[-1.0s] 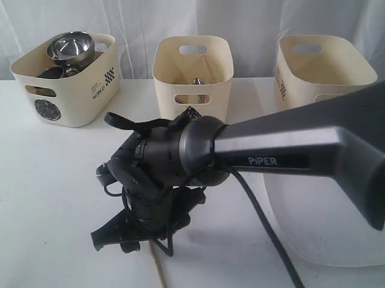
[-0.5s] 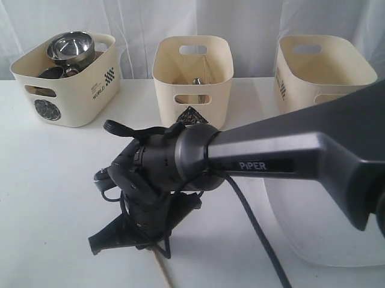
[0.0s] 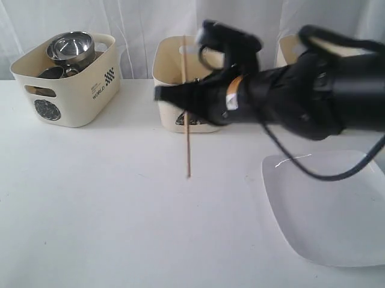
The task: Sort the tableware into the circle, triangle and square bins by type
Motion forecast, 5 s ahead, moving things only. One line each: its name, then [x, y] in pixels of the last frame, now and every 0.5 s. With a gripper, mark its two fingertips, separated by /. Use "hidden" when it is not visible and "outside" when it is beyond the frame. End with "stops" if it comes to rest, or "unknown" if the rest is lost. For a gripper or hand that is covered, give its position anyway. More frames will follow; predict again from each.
wooden chopstick: [186, 107] [227, 25] [194, 88] stops
white square plate: [334, 208] [334, 208] [334, 208] [334, 208] [334, 208] [334, 208] [316, 171] [295, 126] [342, 57] [349, 23] [341, 28]
robot's right gripper: [187, 103]/[190, 103] [229, 12]/[231, 14] [204, 34]/[222, 33] [234, 165]/[258, 144] [255, 208]/[280, 180] [276, 226]/[302, 201] [283, 228]/[287, 225] [264, 117]/[267, 116] [321, 35]/[325, 34] outside outside

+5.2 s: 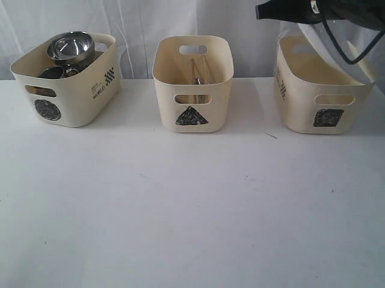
white square plate: [337, 34] [343, 37] [318, 67] [318, 76] [319, 82] stops
cream bin with square mark: [325, 84] [325, 84] [335, 99] stops
robot's right gripper: [293, 6]/[295, 5] [289, 18]/[291, 17] [281, 27]/[283, 27] [292, 45]/[294, 45] [298, 19]/[315, 16] [379, 39]/[380, 39] outside outside outside stops

